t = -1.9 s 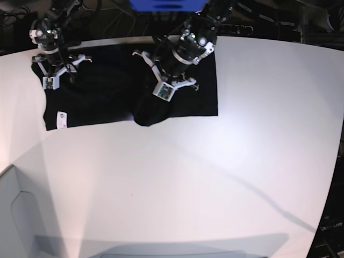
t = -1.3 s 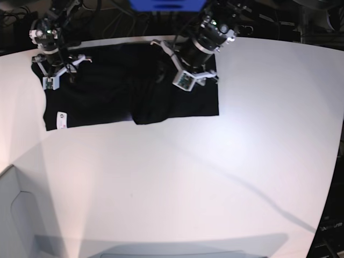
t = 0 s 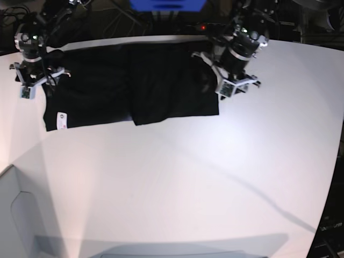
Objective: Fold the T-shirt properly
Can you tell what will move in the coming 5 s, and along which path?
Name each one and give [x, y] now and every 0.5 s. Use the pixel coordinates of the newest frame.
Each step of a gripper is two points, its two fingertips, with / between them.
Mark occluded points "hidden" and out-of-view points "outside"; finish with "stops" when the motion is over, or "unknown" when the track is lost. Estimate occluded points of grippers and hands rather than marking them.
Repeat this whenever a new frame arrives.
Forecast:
black T-shirt with orange print: [131, 83] [131, 83] [133, 84] [136, 85] [134, 85] [142, 84] [160, 82] [174, 82] [180, 84] [182, 85] [182, 85]
robot's left gripper: [220, 98]/[204, 91] [250, 91]/[235, 90] [245, 94]/[230, 92] [245, 95]/[230, 93] [242, 99]/[227, 98] [240, 102]/[226, 101] [240, 102]/[226, 101] [240, 102]/[226, 101] [240, 100]/[226, 99] [252, 92]/[234, 91] [294, 73]/[275, 75]
robot's right gripper: [53, 94]/[37, 92] [53, 97]/[37, 94] [63, 98]/[47, 97] [60, 100]/[58, 100] [53, 103]/[52, 103] [69, 103]/[67, 103] [146, 94]/[144, 95] [195, 94]/[194, 96] [218, 95]/[217, 97] [223, 94]/[215, 104] [208, 85]/[197, 100]

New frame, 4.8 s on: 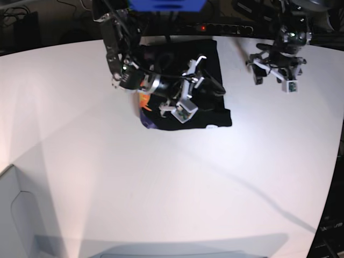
black T-shirt with orange print: [182, 85] [182, 85] [183, 85] [184, 85] [184, 85] [186, 90] [175, 101] [166, 105] stops
robot's left gripper: [279, 81]/[260, 82] [309, 71]/[291, 75] [309, 70]/[291, 75] [313, 66]/[295, 71] [284, 69]/[265, 72] [236, 94]/[217, 96] [212, 116]/[194, 119] [215, 126]/[196, 128] [247, 95]/[227, 97] [250, 92]/[231, 94] [262, 88]/[244, 91]
robot's right gripper: [221, 91]/[210, 106] [195, 71]/[185, 86] [211, 54]/[204, 71] [170, 86]/[158, 100] [143, 90]/[129, 99] [148, 102]/[136, 111] [121, 128]/[107, 134] [127, 116]/[111, 123] [143, 85]/[129, 93] [140, 82]/[126, 89] [134, 82]/[132, 83]

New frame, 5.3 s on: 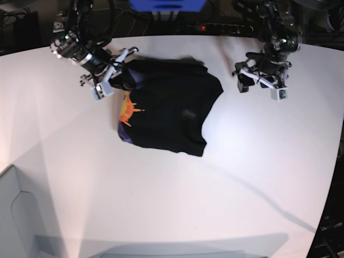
black T-shirt with orange print: [166, 107] [158, 106] [150, 105] [146, 105] [145, 104] [145, 104] [144, 104] [141, 104] [121, 101] stops
robot's left gripper: [262, 88]/[244, 91] [267, 82]/[249, 85] [248, 83]/[229, 84] [260, 84]/[240, 85] [298, 87]/[280, 92] [298, 91]/[280, 96] [299, 90]/[280, 95] [299, 90]/[281, 95] [298, 90]/[279, 95] [234, 91]/[215, 93] [184, 95]/[166, 94]
robot's right gripper: [135, 86]/[133, 88] [114, 97]/[112, 98] [109, 97]/[108, 97] [104, 93]/[89, 97] [114, 80]/[99, 86] [116, 72]/[101, 79] [107, 82]/[91, 89] [96, 89]/[94, 90] [75, 97]/[74, 97] [75, 98]/[73, 98] [78, 97]/[70, 97]

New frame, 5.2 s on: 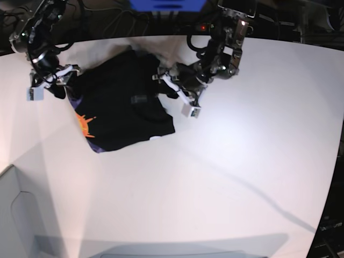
black T-shirt with orange print: [121, 102] [116, 104] [150, 130] [174, 148] [174, 148] [174, 146] [175, 147] [174, 147] [169, 149] [157, 149] [149, 128]
robot's left gripper: [172, 96]/[154, 93] [154, 108]/[138, 103] [169, 131]/[166, 129] [205, 160]/[198, 156] [227, 143]/[213, 138] [231, 119]/[216, 119] [217, 120]/[203, 120] [229, 138]/[214, 138] [207, 144]/[194, 147] [182, 142]/[178, 140] [174, 125]/[173, 121]
robot's right gripper: [78, 98]/[66, 98] [78, 100]/[65, 100] [78, 99]/[65, 100] [79, 100]/[66, 101] [92, 125]/[78, 128] [123, 147]/[108, 152] [133, 135]/[120, 140] [128, 112]/[117, 116] [111, 123]/[99, 128] [68, 137]/[56, 138] [57, 140]/[45, 140]

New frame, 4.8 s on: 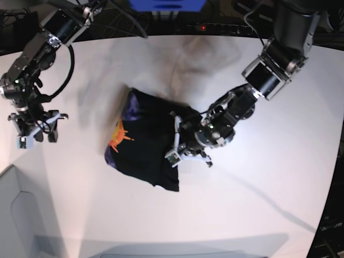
black T-shirt with orange print: [149, 139] [148, 113] [143, 103] [143, 103] [141, 104] [135, 108] [134, 109] [134, 109] [134, 108] [137, 107] [137, 106]
robot's left gripper: [177, 137]/[175, 134] [169, 131]/[168, 126] [148, 158]/[149, 132] [214, 141]/[200, 121] [196, 115]/[181, 98] [187, 123]/[172, 108] [230, 141]/[211, 129] [298, 124]/[278, 119] [296, 119]/[276, 114] stops
robot's right gripper: [56, 140]/[44, 140] [62, 140]/[50, 140] [62, 139]/[50, 139] [81, 133]/[69, 134] [99, 128]/[87, 131] [121, 125]/[108, 132] [163, 108]/[152, 118] [169, 107]/[156, 117] [161, 102]/[149, 111] [165, 103]/[164, 104] [177, 86]/[176, 87]

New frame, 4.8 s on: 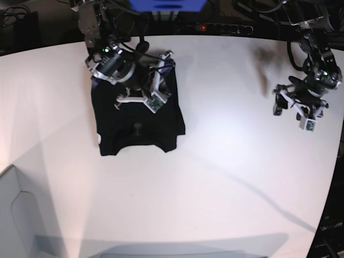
black T-shirt with orange print: [137, 106] [137, 106] [137, 106] [137, 106] [138, 106] [144, 101] [147, 100] stops
robot's left gripper: [297, 119]/[277, 114] [274, 121]/[254, 115] [247, 118]/[227, 109] [257, 118]/[236, 111] [257, 119]/[237, 111] [259, 121]/[238, 114] [214, 111]/[195, 102] [198, 126]/[180, 118] [201, 128]/[182, 120] [227, 135]/[207, 129] [289, 135]/[270, 135]
robot's right gripper: [168, 95]/[167, 96] [172, 95]/[171, 97] [174, 95]/[162, 106] [170, 96]/[164, 102] [169, 102]/[168, 103] [177, 87]/[176, 88] [180, 86]/[179, 87] [181, 81]/[180, 82] [176, 76]/[176, 78] [176, 76]/[175, 78] [176, 74]/[169, 85]

